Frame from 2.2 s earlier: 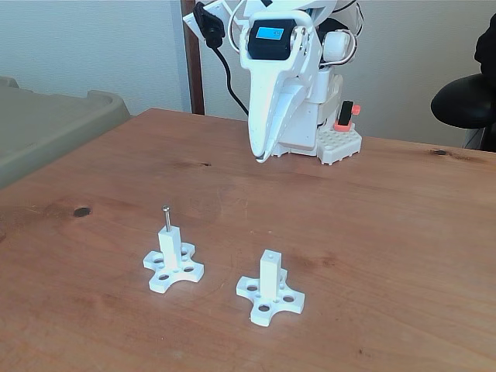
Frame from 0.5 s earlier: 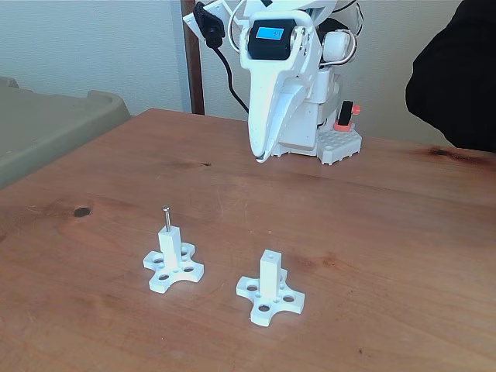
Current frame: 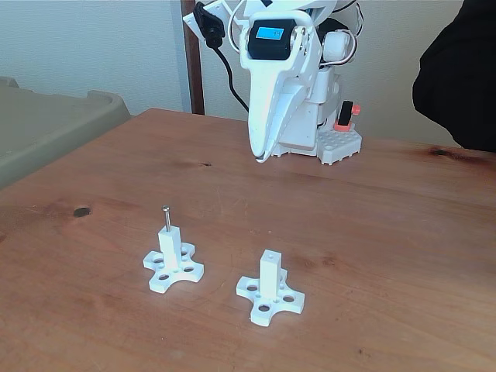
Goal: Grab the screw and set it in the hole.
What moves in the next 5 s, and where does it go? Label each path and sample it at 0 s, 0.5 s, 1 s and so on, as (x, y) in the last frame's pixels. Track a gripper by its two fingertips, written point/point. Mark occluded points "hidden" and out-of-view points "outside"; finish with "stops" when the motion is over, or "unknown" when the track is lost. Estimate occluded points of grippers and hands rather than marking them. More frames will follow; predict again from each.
gripper: (262, 159)/(262, 159) (268, 161)/(268, 161) (267, 168)/(267, 168) (250, 137)/(250, 137) (221, 117)/(213, 116) (197, 141)/(177, 143) (177, 169)/(154, 174) (175, 183)/(153, 191) (183, 197)/(162, 206) (173, 205)/(151, 215) (172, 208)/(150, 218)

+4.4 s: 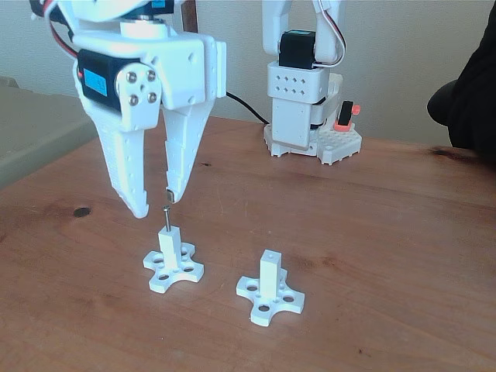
gripper: (172, 204)/(150, 213) (172, 208)/(150, 218) (179, 211)/(157, 222) (178, 214)/(161, 223) (180, 217)/(164, 226) (175, 221)/(160, 228) (175, 220)/(163, 227) (175, 220)/(165, 225) (172, 219)/(165, 223) stops

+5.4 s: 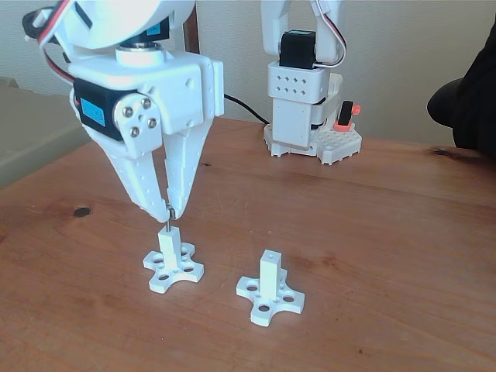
silver screw: (169, 220) (159, 211) (186, 212) (237, 224) (266, 231) (271, 235) (273, 238) (272, 238) (272, 241) stops
gripper: (170, 220)/(168, 221) (162, 206)/(159, 207) (190, 208)/(188, 209) (244, 220)/(242, 221) (272, 227)/(270, 228) (279, 228)/(278, 230) (280, 233)/(278, 235) (280, 233)/(278, 235) (280, 233)/(278, 235) (279, 237)/(278, 238) (279, 237)/(278, 238)

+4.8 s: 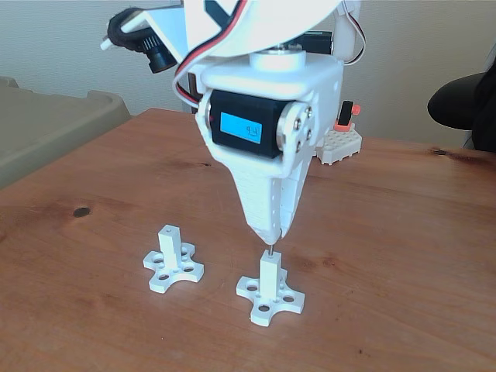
gripper: (279, 237)/(278, 238) (279, 237)/(278, 238) (280, 237)/(278, 239) (280, 238)/(278, 239) (279, 240)/(278, 242) (279, 240)/(278, 241) (279, 244)/(278, 246) (279, 246)/(278, 248) (279, 247)/(275, 252) (280, 244)/(271, 255) (283, 231)/(258, 263)

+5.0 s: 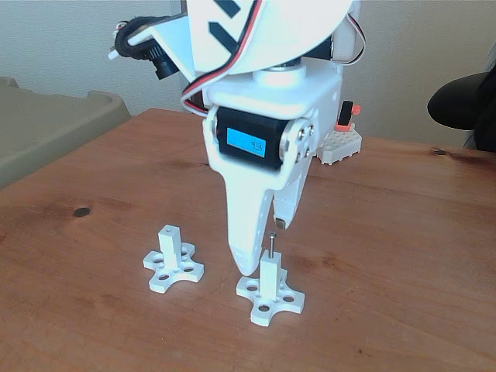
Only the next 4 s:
gripper: (283, 231)/(258, 263) (284, 211)/(245, 257) (259, 156)/(211, 182) (254, 147)/(254, 147) (260, 165)/(260, 165) (258, 174)/(258, 174) (248, 163)/(248, 163) stops

